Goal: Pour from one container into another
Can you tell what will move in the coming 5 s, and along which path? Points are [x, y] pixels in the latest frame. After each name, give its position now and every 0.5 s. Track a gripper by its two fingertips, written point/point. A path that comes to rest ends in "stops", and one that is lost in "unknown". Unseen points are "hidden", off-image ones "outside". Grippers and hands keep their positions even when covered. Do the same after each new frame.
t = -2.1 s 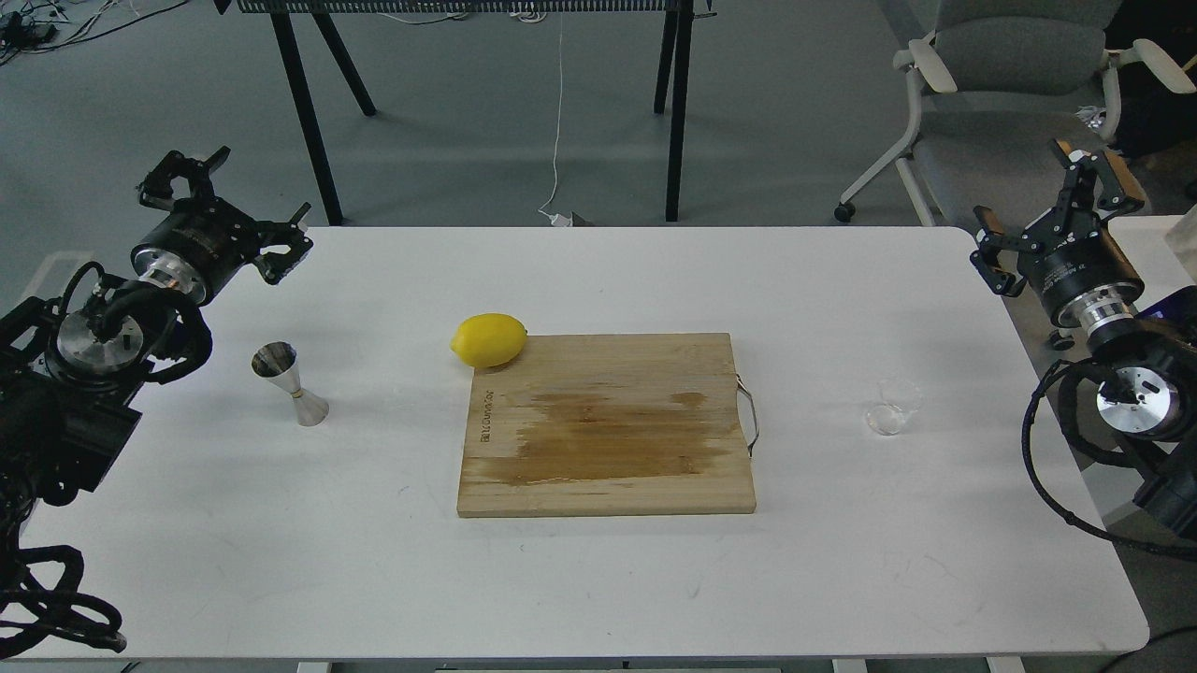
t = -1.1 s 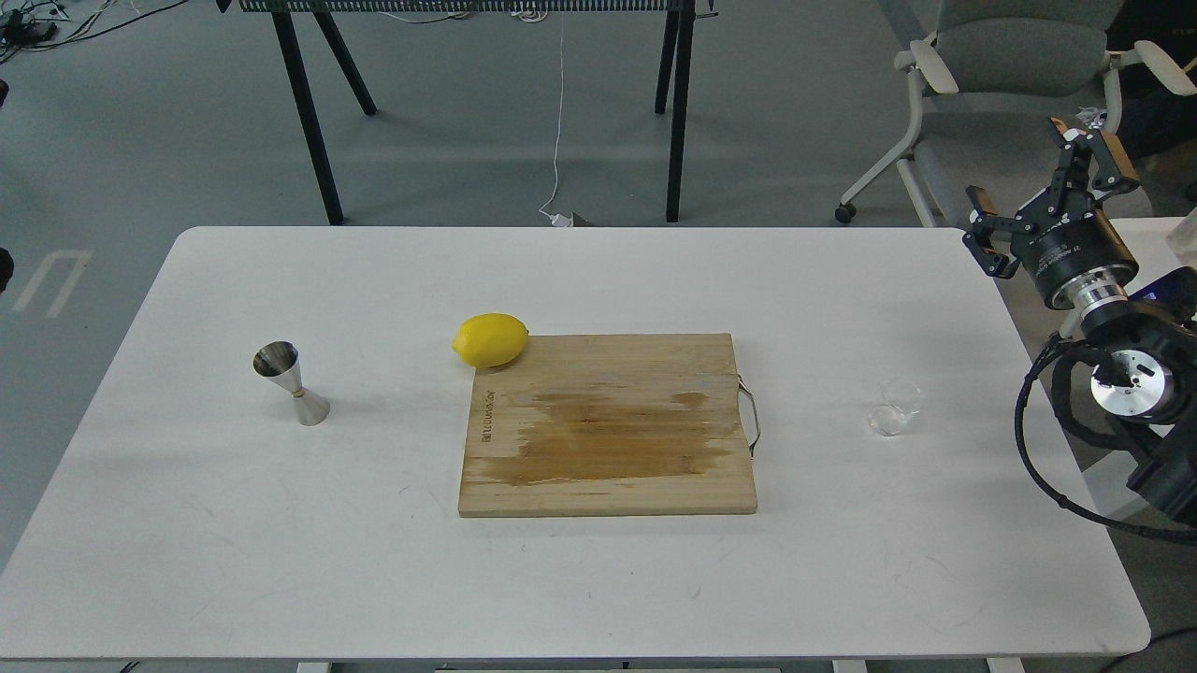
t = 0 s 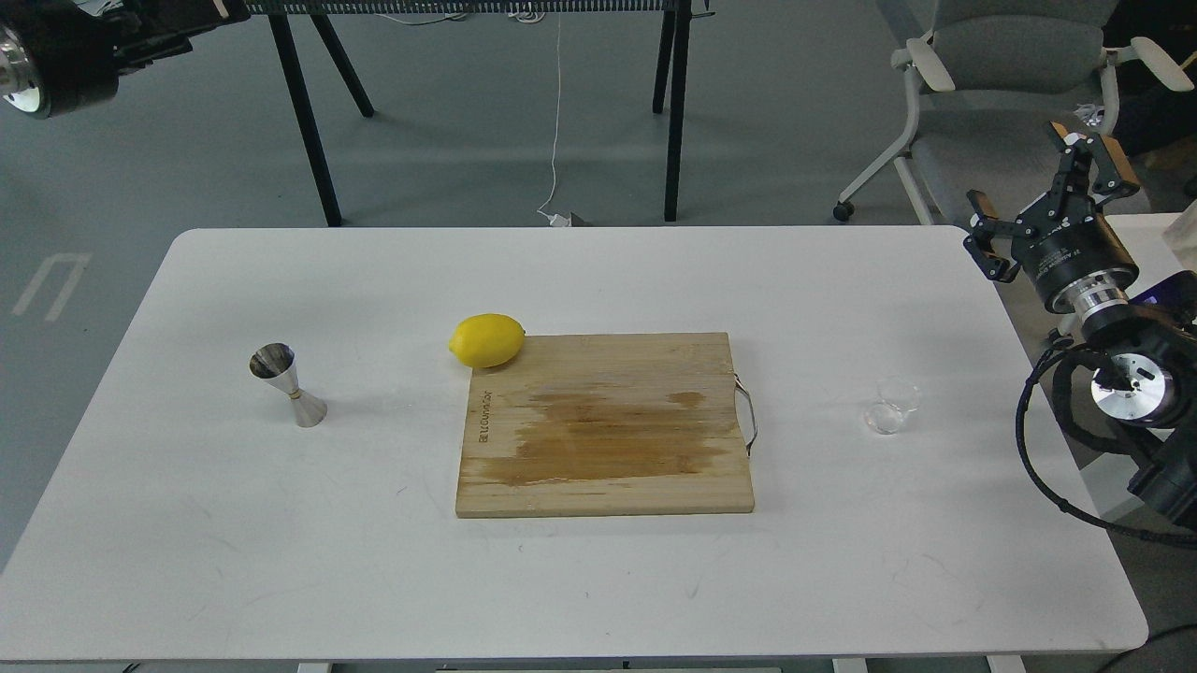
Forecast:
steel jigger: [292, 383] [292, 383] [292, 383] [292, 383] [292, 383] [292, 383] [292, 383] [297, 383] [300, 378] [303, 370] [412, 198]
robot's left gripper: [243, 17]/[188, 44] [196, 106]/[137, 121] [209, 232]/[144, 227] [253, 395]/[191, 379] [291, 429]/[230, 418] [323, 405]/[263, 396] [345, 382]/[285, 376] [357, 371]/[303, 367] [339, 367]/[315, 366] [333, 364]/[324, 363] [437, 170]/[427, 168]
robot's right gripper: [1053, 127]/[980, 189] [1054, 137]/[982, 198] [1051, 147]/[981, 208] [1050, 152]/[980, 213] [1048, 154]/[978, 214] stops

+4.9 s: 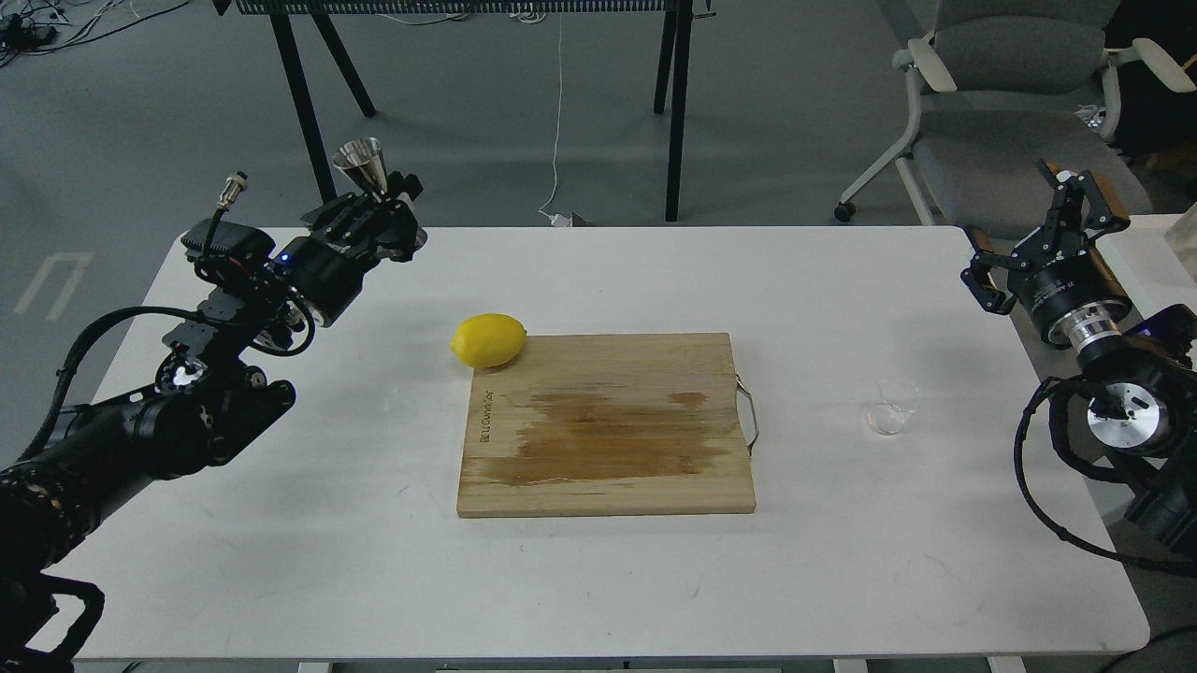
steel jigger: [381, 194] [601, 239] [593, 330] [610, 347] [609, 372] [608, 396] [611, 398] [618, 407] stops
robot's left gripper: [413, 194]/[404, 192] [681, 267]/[672, 261] [628, 332]/[619, 327] [656, 346]/[635, 334] [659, 357]/[631, 341] [654, 374]/[625, 358] [654, 379]/[620, 360] [659, 390]/[609, 361] [677, 394]/[627, 363] [691, 399]/[640, 367] [672, 383]/[621, 353]
robot's right gripper: [1045, 165]/[976, 224] [1057, 164]/[987, 223] [1056, 172]/[988, 231] [1048, 184]/[981, 242] [1047, 184]/[980, 242] [1047, 185]/[980, 243] [1046, 190]/[980, 248] [1047, 194]/[980, 251] [1046, 205]/[981, 262] stops

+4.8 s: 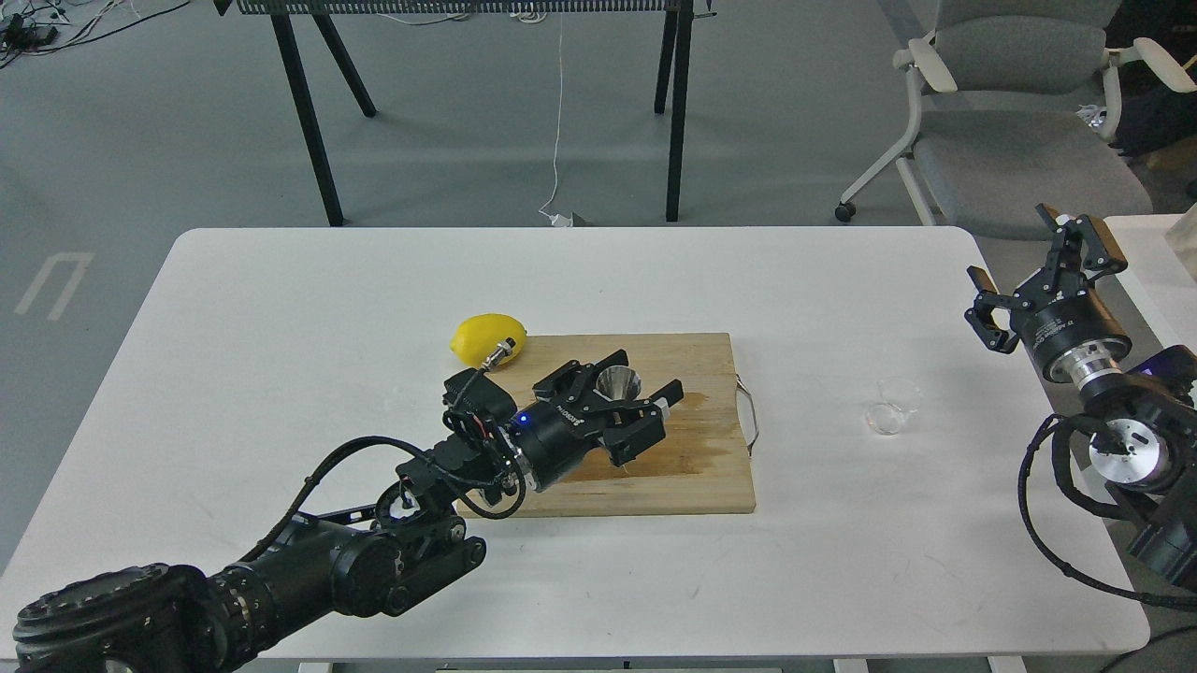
robot's left gripper: [683, 393]/[632, 362] [673, 375]/[621, 345] [655, 306]/[603, 283] [523, 191]/[491, 223] [312, 95]/[338, 166] [279, 163]/[325, 229] [282, 175]/[325, 240] [281, 182]/[324, 247] [278, 193]/[320, 258] [276, 201]/[317, 265] [273, 206]/[313, 269]
robot's right gripper: [1045, 209]/[979, 265] [1045, 210]/[979, 266] [1045, 210]/[979, 266] [1066, 170]/[983, 220] [1058, 168]/[967, 216] [1032, 353]/[949, 375] [974, 435]/[899, 446] [965, 418]/[891, 421] [960, 435]/[888, 438] [979, 438]/[905, 440] [972, 411]/[899, 418]

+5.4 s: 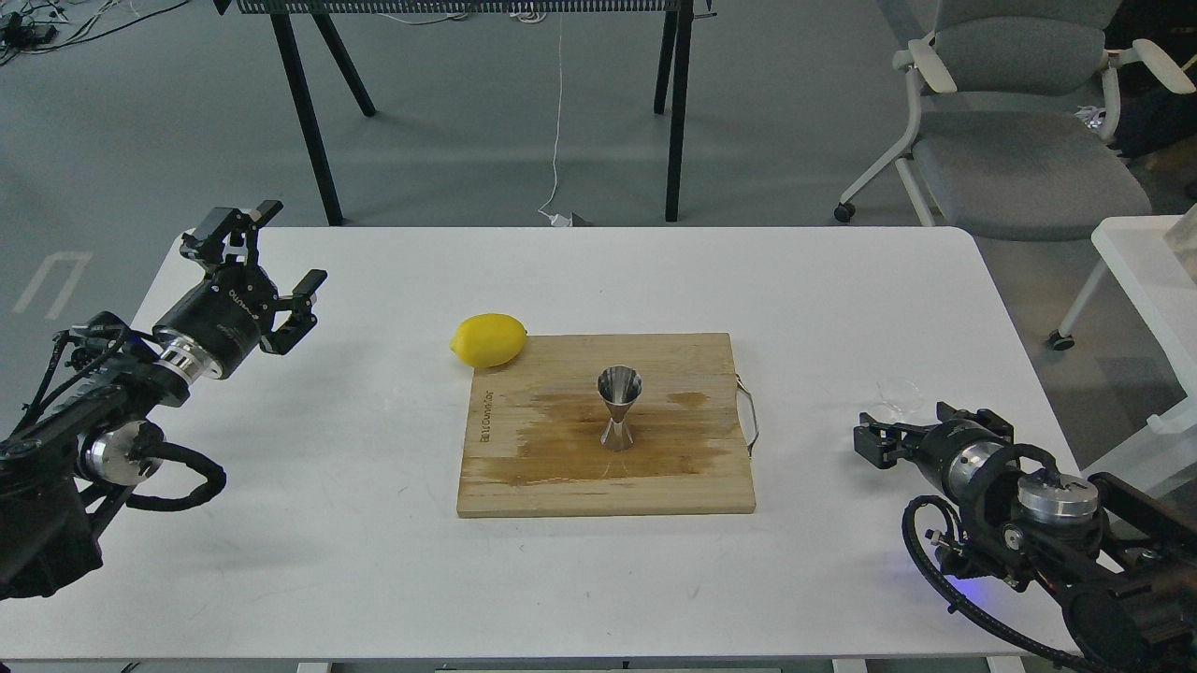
small clear glass cup: [890, 409] [890, 409] [888, 407] [885, 405] [876, 400] [845, 364] [753, 308] [633, 319] stops
robot's left gripper: [277, 208]/[317, 271] [273, 213]/[313, 276] [275, 214]/[315, 277] [270, 218]/[310, 281] [266, 221]/[305, 284] [267, 222]/[305, 284] [280, 224]/[319, 286] [284, 225]/[323, 287] [289, 227]/[327, 289] stops
robot's right gripper: [939, 410]/[868, 419] [923, 399]/[859, 409] [910, 401]/[859, 409] [903, 398]/[865, 405] [896, 397]/[863, 403] [858, 356]/[827, 369] [750, 272]/[724, 299] [635, 291]/[623, 326] [639, 289]/[631, 325] [645, 284]/[643, 320] [631, 279]/[634, 314]

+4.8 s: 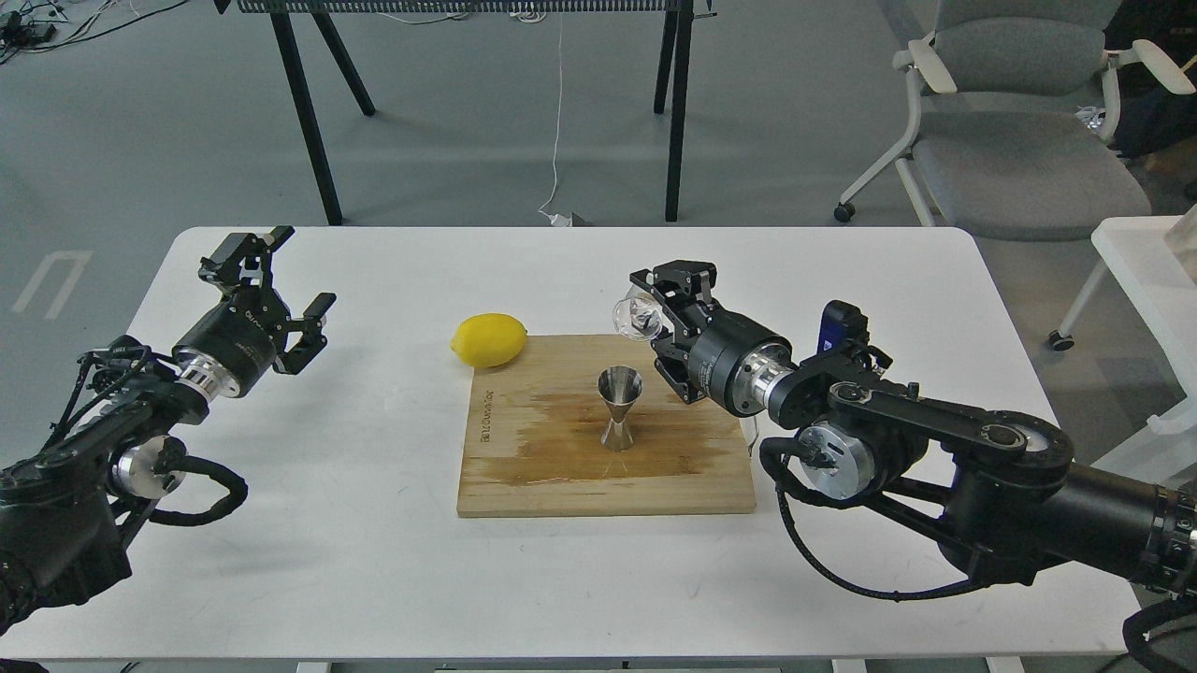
small clear glass cup: [641, 316] [634, 323] [636, 327] [604, 346] [610, 346] [609, 345] [613, 344] [615, 339] [618, 334] [624, 296] [795, 280]
robot's right gripper: [638, 277]/[638, 313] [626, 285]/[634, 318] [624, 290]/[639, 318] [588, 314]/[606, 340] [595, 315]/[615, 339] [589, 309]/[610, 334] [595, 314]/[618, 337] [600, 323]/[625, 343] [598, 322]/[624, 341] [612, 259]/[622, 294] [807, 246]/[773, 272]

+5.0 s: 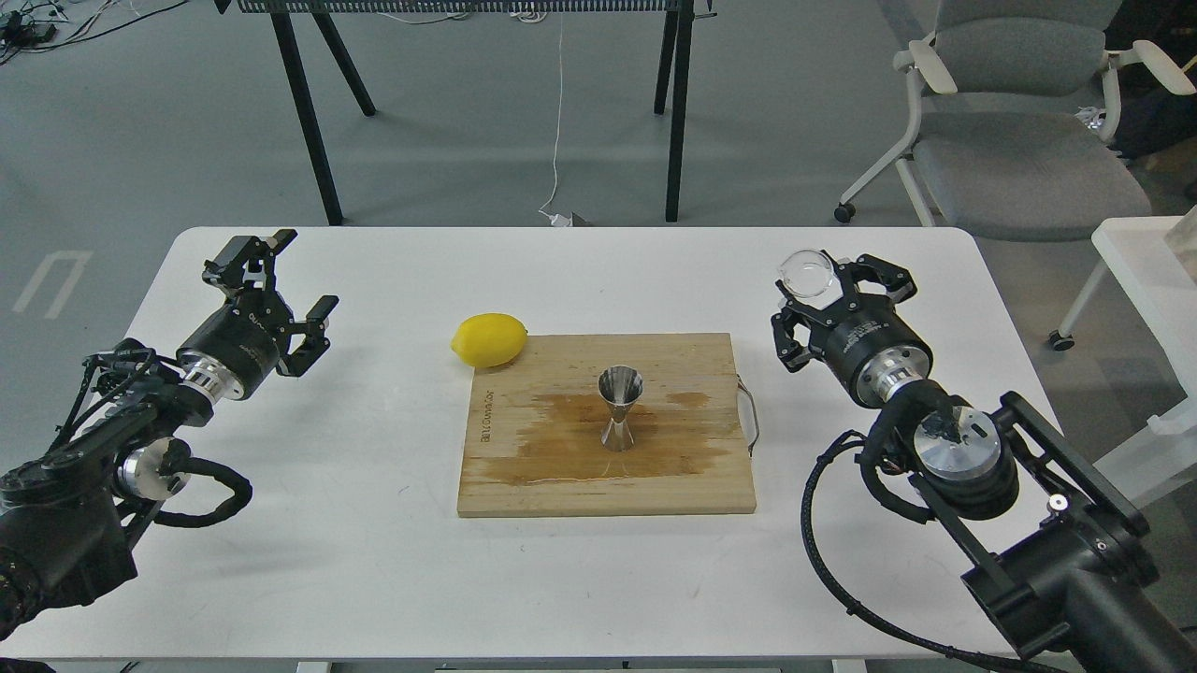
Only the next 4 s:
small clear glass cup: [812, 279] [911, 387] [912, 405] [900, 411] stops
robot's left gripper: [293, 236]/[330, 297] [291, 247]/[328, 308] [291, 248]/[328, 308] [292, 248]/[329, 308] [292, 249]/[329, 309] [292, 253]/[329, 313] [255, 227]/[293, 288] [187, 152]/[237, 218] unknown
robot's right gripper: [827, 258]/[792, 281] [919, 372]/[881, 375] [928, 403]/[887, 405] [916, 400]/[872, 403] [932, 403]/[860, 408] [929, 386]/[857, 392] [947, 280]/[865, 301] [901, 186]/[822, 235] unknown

